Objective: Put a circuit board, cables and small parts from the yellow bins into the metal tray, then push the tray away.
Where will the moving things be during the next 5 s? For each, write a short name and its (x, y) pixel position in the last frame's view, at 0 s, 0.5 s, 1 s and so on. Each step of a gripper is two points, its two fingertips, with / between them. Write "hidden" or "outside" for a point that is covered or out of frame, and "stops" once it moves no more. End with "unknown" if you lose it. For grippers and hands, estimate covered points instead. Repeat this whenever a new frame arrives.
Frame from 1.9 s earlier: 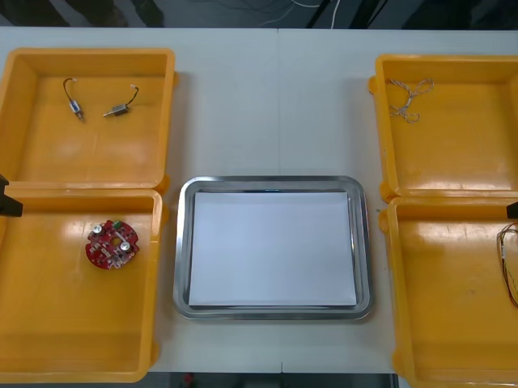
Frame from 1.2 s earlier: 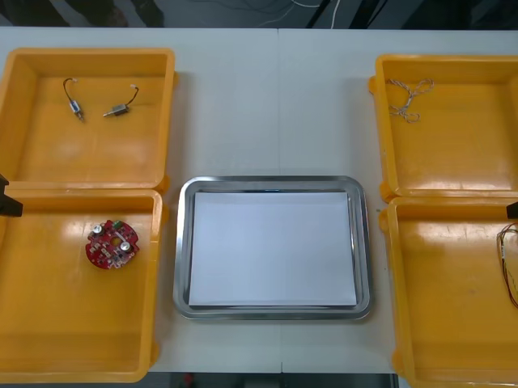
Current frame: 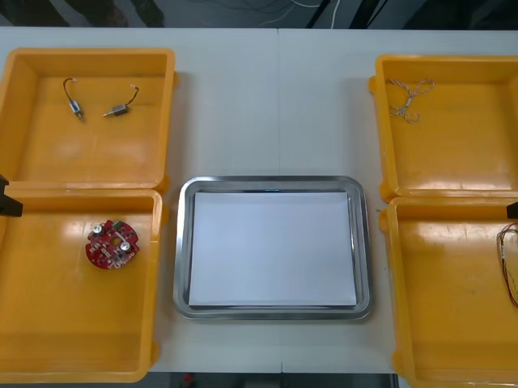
robot's left gripper: (19, 212)/outside (19, 212)/outside (19, 212)/outside (19, 212)/outside (19, 212)/outside (18, 215)/outside (21, 215)/outside (29, 219)/outside (66, 217)/(41, 208) (100, 224)/(78, 214) (125, 232)/(104, 220)
robot's right gripper: (508, 214)/outside (508, 214)/outside (508, 214)/outside (508, 214)/outside (508, 214)/outside (508, 214)/outside (516, 214)/outside (516, 228)/outside outside outside outside

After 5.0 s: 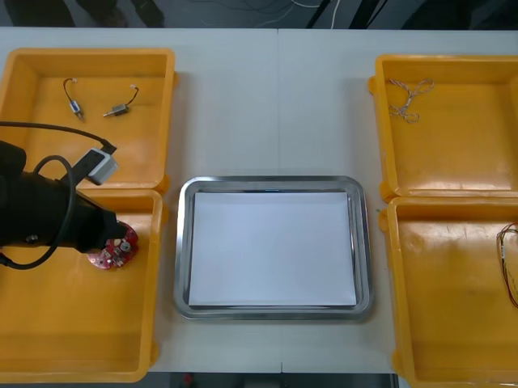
round red circuit board: (112, 244) (112, 244) (112, 244) (112, 244) (112, 244) (112, 244) (112, 244) (111, 245) (103, 246) (76, 256) (51, 275)
multicolored wire harness: (512, 265) (512, 265) (512, 265) (512, 265) (512, 265) (513, 265) (515, 264) (516, 264) (513, 265) (505, 272) (499, 283)
robot's left gripper: (125, 232)/(104, 220) (129, 236)/(109, 222) (137, 234)/(118, 220) (135, 236)/(115, 222) (139, 243)/(120, 229) (141, 248)/(122, 234) (142, 253)/(124, 239) (133, 246)/(128, 242) (128, 248)/(122, 243) (97, 253)/(90, 248) (69, 280)/(63, 276)
robot's right gripper: outside (511, 291)/outside (509, 294)/outside (506, 297)/outside (504, 300)/outside (502, 300)/outside (515, 298)/(515, 298) outside outside (506, 304)/(507, 304) (511, 322)/(512, 322)

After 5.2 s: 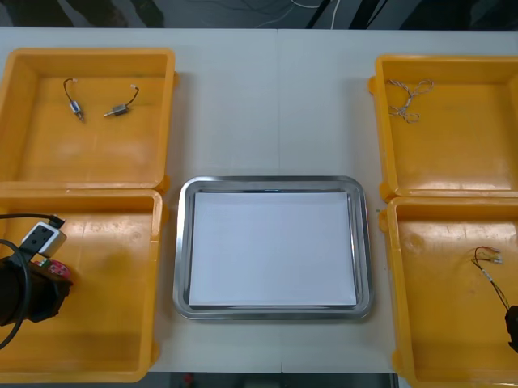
round red circuit board: (44, 283) (44, 283) (55, 290) stops
multicolored wire harness: (498, 289) (488, 295) (478, 297) stops
robot's left gripper: (67, 283)/(60, 279) (67, 281)/(60, 278) (82, 289)/(66, 281) (89, 283)/(68, 272) (70, 275)/(47, 263) (58, 263)/(35, 251) (53, 255)/(29, 247) (65, 262)/(43, 253) (68, 268)/(47, 257) stops
robot's right gripper: (510, 326)/(510, 326) (501, 329)/(516, 329) (494, 327)/outside (498, 313)/outside (492, 275)/outside (478, 269)/(507, 265) (468, 268)/(496, 266) (456, 275)/(482, 273) (449, 273)/(474, 272) (447, 277)/(472, 277) (448, 279)/(473, 279)

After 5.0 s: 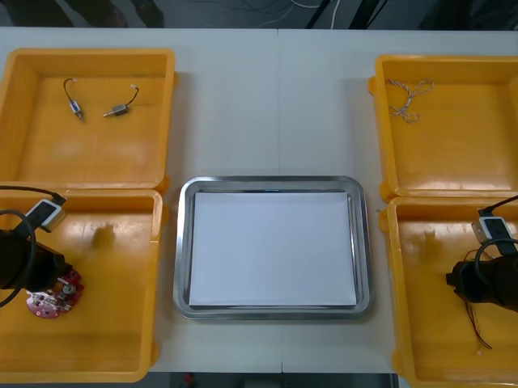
round red circuit board: (54, 292) (54, 292) (54, 292) (51, 295) (48, 300) (37, 291) (27, 282) (20, 270) (31, 247) (67, 232) (136, 235)
multicolored wire harness: (478, 297) (481, 294) (485, 289) hidden hidden hidden hidden (440, 234) (427, 233) (422, 237) (418, 239)
robot's left gripper: (70, 268)/(49, 257) (71, 268)/(51, 257) (71, 267)/(50, 256) (69, 273)/(48, 262) (60, 273)/(54, 270) (56, 274)/(53, 272) (34, 260)/(31, 258) (35, 239)/(32, 237) (48, 215)/(44, 213) (89, 202)/(86, 199) (154, 207)/(151, 204)
robot's right gripper: (448, 279)/(473, 279) (460, 278)/(461, 278) (465, 273)/(466, 273) (503, 270)/(504, 270) outside (505, 234)/(506, 233) (454, 226)/(455, 226) (414, 225)/(414, 225) (405, 227)/(405, 226) (397, 235)/(397, 234) (395, 237)/(395, 236)

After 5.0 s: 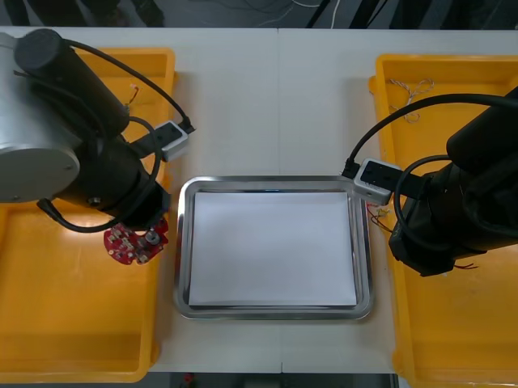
round red circuit board: (136, 235) (184, 253) (213, 274) (219, 275) (222, 279) stops
multicolored wire harness: (418, 239) (418, 239) (418, 239) (418, 239) (418, 239) (418, 239) (418, 239) (398, 243) (350, 257) hidden (317, 262)
robot's left gripper: (154, 207)/(151, 204) (208, 221)/(204, 218) (223, 244)/(219, 242) (230, 247)/(227, 245) (231, 252)/(227, 250) (240, 256)/(218, 242) (237, 244)/(213, 232) (218, 207)/(190, 201) (163, 166)/(133, 164) (107, 141)/(77, 142) (82, 130)/(52, 134)
robot's right gripper: (395, 237)/(395, 236) (395, 237)/(396, 236) (395, 236)/(396, 235) (395, 236)/(396, 235) (395, 236)/(396, 235) (396, 236)/(396, 235) (395, 236)/(396, 235) (378, 243)/(379, 242) (332, 260)/(332, 259) (313, 273)/(313, 271) (305, 269)/(305, 268)

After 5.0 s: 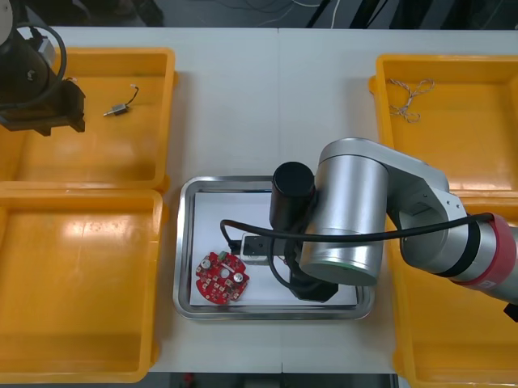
robot's left gripper: (82, 130)/(52, 134) (69, 114)/(40, 119) (66, 95)/(39, 102) (81, 98)/(56, 105) (82, 108)/(59, 115) (86, 104)/(63, 110) (90, 97)/(68, 102) (90, 110)/(67, 115) (82, 112)/(74, 114) (83, 114)/(76, 116) (76, 113)/(68, 114)
robot's right gripper: (305, 269)/(305, 268) (302, 276)/(302, 275) (305, 286)/(305, 286) (300, 283)/(300, 282) (297, 282)/(298, 269) (294, 290)/(297, 262) (309, 263)/(315, 234) (324, 199)/(339, 171) (381, 142)/(403, 118) (444, 110)/(471, 97) (467, 101)/(497, 94)

